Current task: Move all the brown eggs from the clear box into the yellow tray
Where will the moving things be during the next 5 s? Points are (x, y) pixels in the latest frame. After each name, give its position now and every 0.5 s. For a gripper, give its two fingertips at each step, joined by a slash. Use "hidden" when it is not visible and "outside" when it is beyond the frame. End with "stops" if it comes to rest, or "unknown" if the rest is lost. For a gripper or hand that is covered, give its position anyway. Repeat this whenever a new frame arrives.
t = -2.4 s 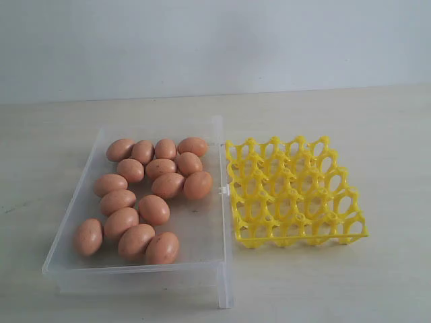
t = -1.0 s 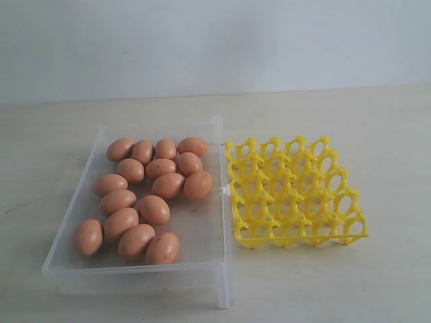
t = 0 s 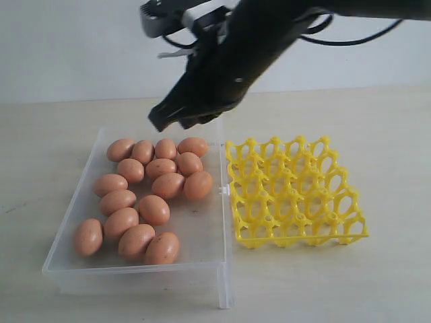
brown egg: (131, 170) (131, 170) (131, 170) (131, 170) (136, 144) (142, 118) hidden hidden (253, 128) (243, 131) (241, 136)
brown egg: (189, 164) (189, 164) (189, 164) (189, 164) (187, 167) (185, 170) (184, 171) (178, 168) (175, 166) stops
brown egg: (161, 169) (161, 169) (161, 169) (161, 169) (158, 169) (155, 168) (152, 168) (147, 172) (143, 175) stops
brown egg: (136, 242) (136, 242) (136, 242) (136, 242) (139, 244) (142, 246) stops
brown egg: (162, 250) (162, 250) (162, 250) (162, 250) (166, 251) (170, 252) stops
robot's right gripper: (181, 124)/(193, 117) (120, 141)/(150, 127) (109, 166)/(138, 154) (110, 160)/(138, 149) (115, 173)/(142, 162) (116, 171)/(140, 159) (174, 105)/(199, 93) (245, 118)/(269, 108) (242, 139)/(263, 130) (231, 141)/(252, 131) (230, 146)/(250, 136)

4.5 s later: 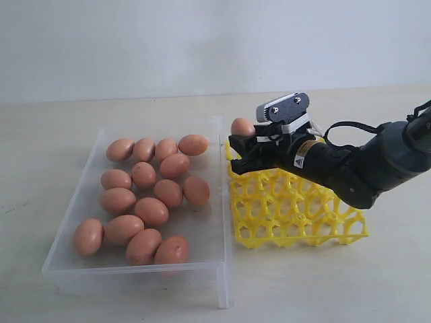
brown egg: (243, 131) (241, 136) (240, 142) (239, 146) stops
brown egg: (168, 193) (168, 193) (168, 193) (168, 193) (168, 193) (166, 198) (153, 158) (230, 141) (271, 131) hidden hidden
brown egg: (196, 190) (196, 190) (196, 190) (196, 190) (196, 190) (199, 190) (193, 189) (179, 191) (173, 191) (175, 190) (169, 192)
brown egg: (152, 211) (152, 211) (152, 211) (152, 211) (152, 211) (147, 221) (144, 221) (134, 218) (129, 216) stops
brown egg: (124, 229) (124, 229) (124, 229) (124, 229) (124, 229) (121, 241) (112, 247) stops
brown egg: (172, 253) (172, 253) (172, 253) (172, 253) (172, 253) (181, 256) (178, 256) (174, 257) stops
robot's right gripper: (231, 141)/(252, 131) (230, 146)/(250, 136) (242, 131)/(274, 122) (164, 173)/(194, 159) (148, 187)/(176, 172) (152, 206)/(177, 192) (137, 162)/(163, 149) (266, 118)/(291, 109) (251, 137)/(273, 127) (248, 139)/(276, 126) (254, 107)/(291, 98)

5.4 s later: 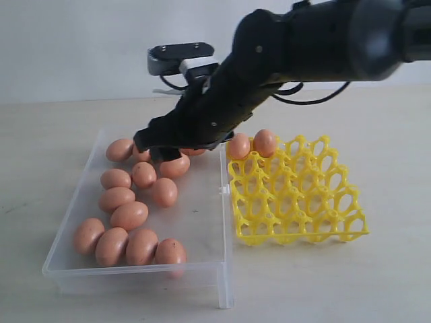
brown egg: (164, 192) (172, 190) (174, 189) hidden hidden (286, 135) (288, 140) stops
robot's right gripper: (154, 157)/(192, 145) (148, 181)/(187, 174) (159, 196)/(187, 188) (159, 154)/(186, 146) (278, 106)/(305, 99) (276, 141)/(299, 134) (274, 147)/(302, 137) (289, 113)/(325, 102) (161, 156)/(199, 146) (153, 160)/(190, 157) (160, 134)/(190, 152)

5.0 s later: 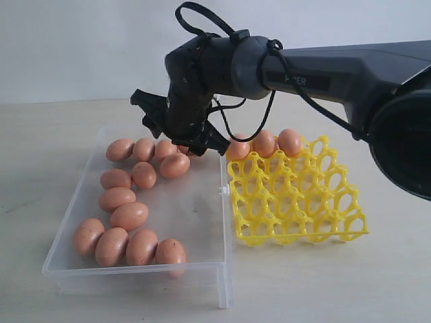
brown egg: (175, 166) (170, 168) (172, 123) (252, 81) (305, 104) (319, 126) hidden (315, 141) (315, 141) (315, 141) hidden
robot's right gripper: (160, 134)/(190, 152) (162, 157)/(184, 171) (161, 120)/(189, 120) (228, 78)/(256, 70) (309, 110)/(336, 105) (308, 136)/(333, 133) (309, 130)/(334, 125) (308, 131)/(341, 127) (255, 116)/(293, 109) (139, 216)/(170, 193) (106, 222)/(126, 192)

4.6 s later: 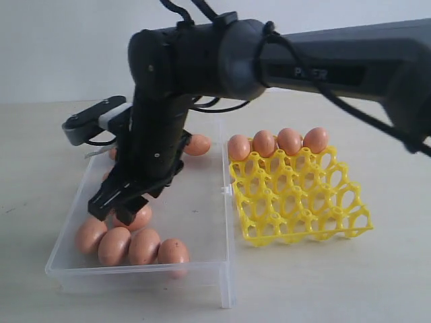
brown egg: (132, 217) (132, 217) (132, 217) (136, 213) (196, 159) (238, 136) (240, 150) (240, 161) stops
brown egg: hidden (145, 175) (145, 175) (150, 174) (149, 174) (149, 174) (148, 174) (147, 174) (146, 174) (146, 174) (144, 164)
robot's right gripper: (124, 220)/(152, 194) (110, 227)/(129, 197) (120, 228)/(136, 198) (123, 223)/(139, 198) (159, 110)/(183, 90) (229, 144)/(251, 127) (229, 160)/(251, 145) (229, 160)/(260, 141) (221, 117)/(258, 103) (110, 157)/(150, 151) (129, 168)/(163, 159)

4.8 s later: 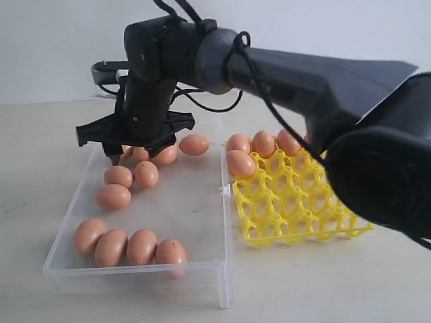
brown egg: (146, 174) (142, 152) (138, 130) (213, 103) (289, 116) (280, 136) (268, 144) (271, 161) (270, 160) hidden hidden
robot's right gripper: (113, 160)/(150, 154) (131, 171)/(163, 162) (127, 148)/(153, 139) (180, 92)/(208, 80) (286, 123)/(313, 114) (266, 139)/(290, 132) (252, 146)/(274, 139) (270, 115)/(297, 109) (142, 166)/(168, 154) (89, 192)/(115, 179) (92, 196)/(116, 184)

